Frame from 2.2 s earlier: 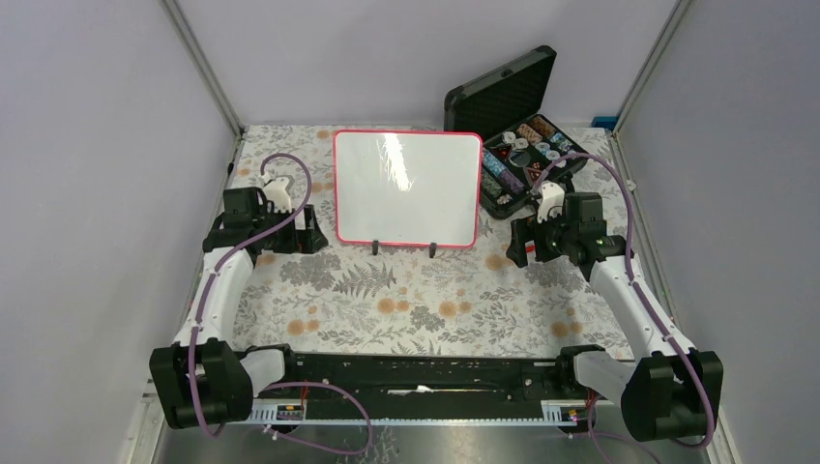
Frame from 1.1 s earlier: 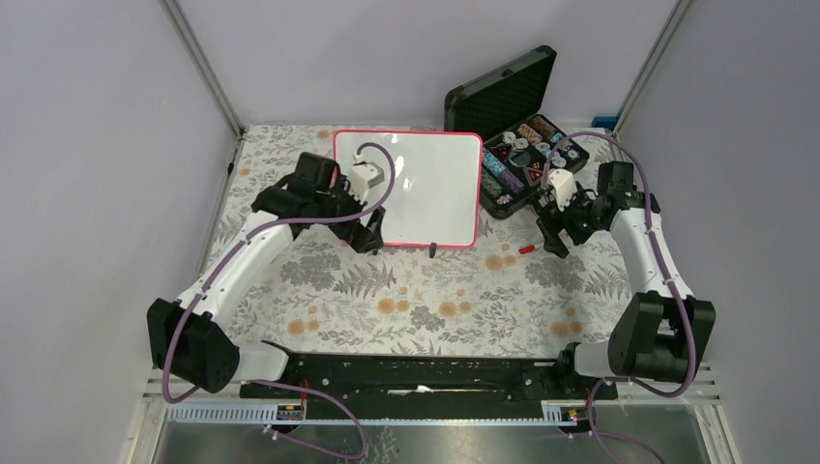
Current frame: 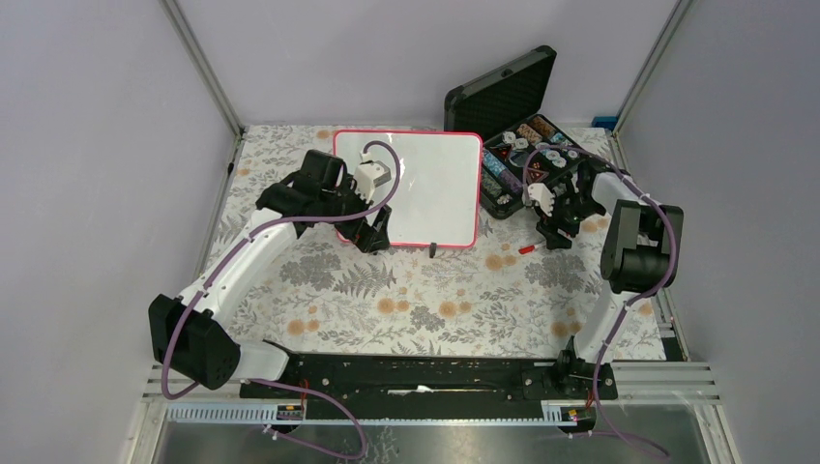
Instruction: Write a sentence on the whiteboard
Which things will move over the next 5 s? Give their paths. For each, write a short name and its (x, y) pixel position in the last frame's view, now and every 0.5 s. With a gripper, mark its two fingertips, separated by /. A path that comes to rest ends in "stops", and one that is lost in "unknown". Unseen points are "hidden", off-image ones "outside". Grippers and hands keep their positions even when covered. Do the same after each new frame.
white marker pen: (547, 242) (545, 252) (541, 263) (503, 261) (476, 282) (460, 303) (457, 307) (452, 294) (437, 254) (434, 250) (434, 246)
red marker cap: (527, 250) (523, 252) (518, 257) (480, 249) (457, 267) (443, 286) (438, 292) (428, 286) (409, 256) stops
robot's left gripper: (366, 223)/(389, 245) (367, 223)/(389, 245) (369, 224)/(392, 246) (381, 216)/(398, 244) (421, 249)/(414, 293) (429, 268)/(413, 296) (427, 276)/(420, 288) (410, 279)/(409, 282) (398, 262)/(399, 266) (406, 265)/(406, 268) (411, 263)/(411, 266)
robot's right gripper: (548, 248)/(551, 228) (547, 255)/(548, 242) (542, 265)/(542, 265) (505, 254)/(505, 254) (462, 294)/(462, 294) (453, 300)/(453, 300) (449, 308)/(449, 308) (446, 300)/(448, 285) (443, 278)/(447, 257) (437, 262)/(438, 249) (435, 255)/(436, 247)

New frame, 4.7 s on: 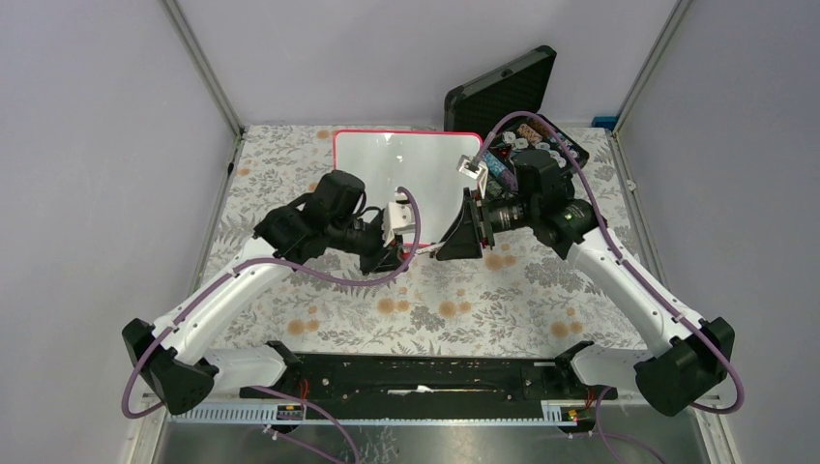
robot's left gripper: (408, 263)/(408, 267) (413, 261)/(413, 264) (416, 262)/(416, 265) (415, 263)/(415, 266) (414, 266)/(414, 269) (415, 268)/(415, 271) (418, 268)/(418, 271) (407, 252)/(410, 269) (414, 247)/(416, 265) (420, 260)/(420, 266) (420, 265)/(420, 267)

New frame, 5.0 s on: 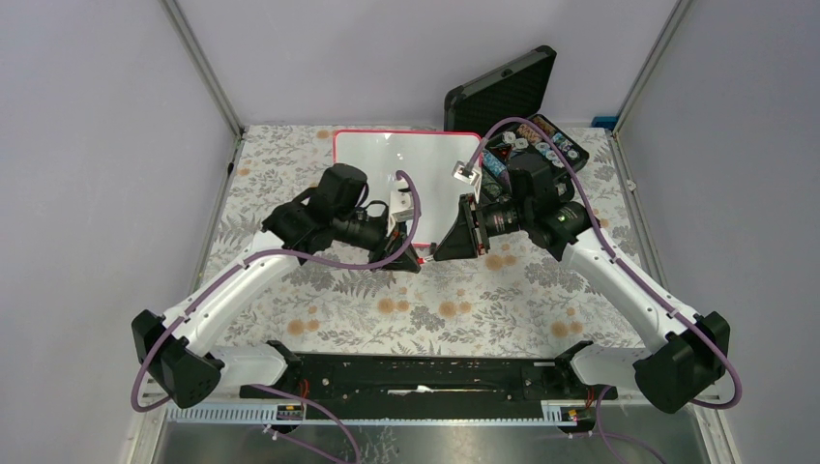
white marker pen: (446, 254) (446, 258) (446, 260) (446, 261) (447, 261) (452, 258) (457, 259) (460, 258) (460, 258) (464, 252) (475, 237)
red marker cap: (418, 261) (418, 264) (418, 266) (417, 268) (403, 273) (379, 262) (302, 255) (281, 258) (283, 263) (288, 266) (289, 267)
robot's left gripper: (420, 265)/(420, 267) (421, 267)/(421, 269) (421, 268)/(421, 271) (420, 268)/(420, 271) (402, 280)/(402, 282) (388, 269)/(389, 271) (297, 249)/(299, 251) (281, 259)/(283, 260) (278, 256)/(288, 261) (277, 252)/(292, 260) (334, 225)/(339, 246)
robot's right gripper: (433, 257)/(434, 254) (434, 260)/(435, 257) (435, 262)/(436, 260) (435, 261)/(435, 259) (440, 259)/(441, 257) (446, 255)/(447, 253) (450, 262)/(451, 260) (451, 259)/(453, 257) (451, 259)/(453, 257) (452, 259)/(453, 257) (468, 236)/(470, 234)

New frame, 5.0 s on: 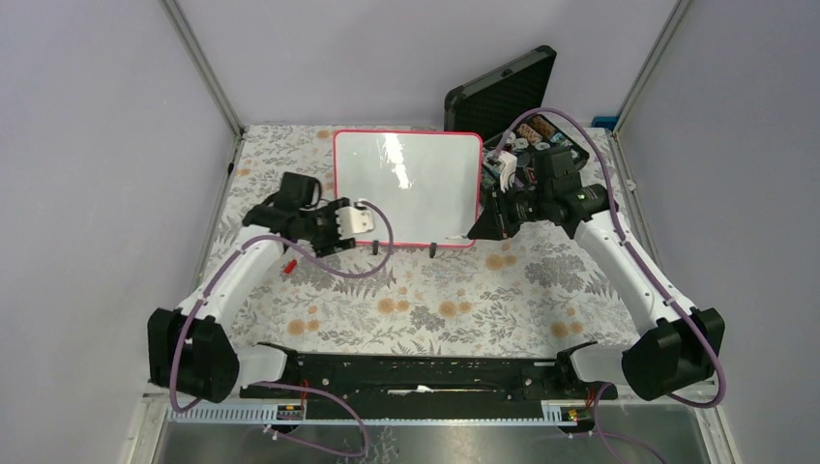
white marker pen: (475, 236) (505, 218) (505, 219) (505, 221) (505, 223) (505, 224) (505, 224) (504, 225) (504, 227) (502, 227) (483, 221)
red-framed whiteboard: (407, 188) (407, 188) (407, 188) (407, 188) (407, 188) (400, 185) (393, 189) (398, 203) (405, 216) (407, 223) (407, 223)
robot's left gripper: (342, 225)/(345, 247) (382, 245)/(375, 265) (382, 252)/(368, 265) (385, 254)/(370, 263) (380, 251)/(366, 259) (378, 252)/(374, 254) (382, 262)/(377, 264) (394, 280)/(389, 282) (398, 298)/(393, 299) (411, 300)/(387, 307) (430, 262)/(415, 298)
robot's right gripper: (469, 234)/(471, 233) (495, 217)/(497, 216) (496, 217)/(498, 217) (495, 220)/(497, 219) (496, 221)/(498, 221) (496, 223)/(498, 222) (496, 223)/(498, 222) (496, 223)/(498, 222) (497, 226)/(498, 225) (496, 226)/(498, 225) (480, 221)/(481, 219)

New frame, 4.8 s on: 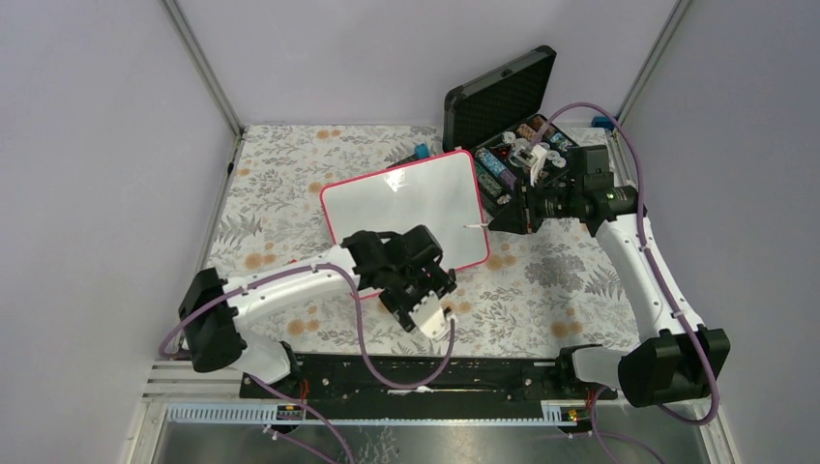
white marker pen: (495, 226) (461, 212) (415, 203) (385, 210) (378, 200) (372, 195) (366, 194) (364, 199) (363, 203) (367, 207) (373, 213)
robot's left gripper: (434, 279)/(409, 304) (353, 182)/(376, 213) (293, 180)/(319, 188) (307, 194)/(325, 199) (314, 198)/(326, 200) (317, 196)/(325, 199) (319, 197)/(324, 198) (321, 196)/(325, 197) (324, 197)/(328, 198) (307, 183)/(323, 198) (346, 205)/(358, 230)
robot's right gripper: (489, 226)/(490, 224) (456, 209)/(458, 207) (407, 193)/(409, 191) (376, 209)/(378, 206) (367, 196)/(370, 193) (356, 190)/(358, 187) (350, 192)/(352, 189) (352, 203)/(354, 199) (348, 206)/(351, 203) (360, 209)/(362, 206) (360, 219)/(362, 217)

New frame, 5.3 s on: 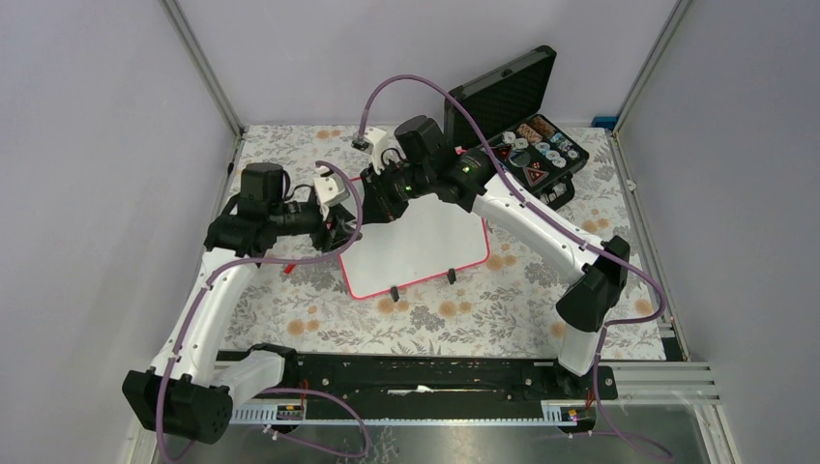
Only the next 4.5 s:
white marker pen: (377, 217) (377, 217) (377, 219) (377, 221) (377, 223) (377, 225) (378, 227) (380, 218) (382, 207) (370, 200)
robot's left gripper: (357, 219)/(362, 234) (361, 228)/(362, 231) (362, 229)/(363, 233) (362, 233)/(363, 236) (362, 234)/(363, 237) (363, 235)/(364, 238) (363, 237)/(364, 240) (327, 196)/(340, 218) (308, 183)/(322, 188) (311, 187)/(320, 189)
robot's right gripper: (359, 220)/(361, 218) (359, 221)/(361, 219) (359, 223)/(361, 221) (359, 226)/(361, 224) (360, 227)/(362, 225) (361, 229)/(363, 226) (361, 231)/(363, 229) (371, 221)/(372, 218) (373, 204)/(375, 201) (353, 200)/(354, 198)

